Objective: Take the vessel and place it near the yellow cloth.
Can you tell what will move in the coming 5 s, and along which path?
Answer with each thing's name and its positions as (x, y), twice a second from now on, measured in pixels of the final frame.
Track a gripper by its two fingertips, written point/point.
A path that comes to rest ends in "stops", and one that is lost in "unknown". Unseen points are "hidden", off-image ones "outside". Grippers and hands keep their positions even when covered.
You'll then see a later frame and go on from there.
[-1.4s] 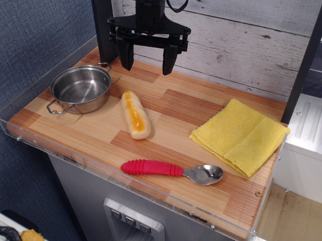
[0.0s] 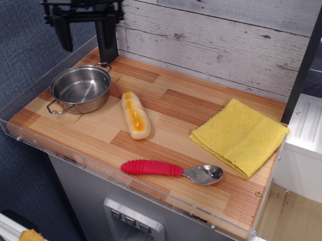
steel pot: (80, 89) (80, 89) (80, 89) (80, 90) (77, 90) (64, 95) (56, 110) (66, 110) (67, 111) (64, 83) (74, 69)
black robot gripper: (69, 51)/(108, 48) (86, 73)/(123, 73) (104, 95)/(137, 97) (83, 96)/(119, 94) (74, 102)/(110, 99) (80, 114)/(114, 112) (80, 113)/(114, 112) (91, 115)/(109, 114) (94, 115)/(103, 116) (91, 88)/(102, 88) (101, 75)/(113, 76)

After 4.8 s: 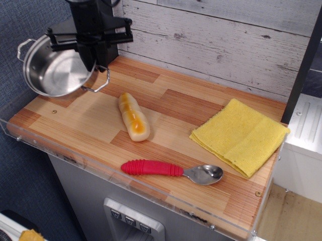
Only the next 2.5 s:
steel pot: (62, 66) (93, 74) (129, 78) (168, 81) (183, 89) (169, 99)
black robot gripper: (90, 71)/(102, 71) (119, 82)/(129, 83) (154, 88)/(164, 90) (192, 93)/(201, 96) (207, 102)/(216, 105) (192, 110)/(201, 113)

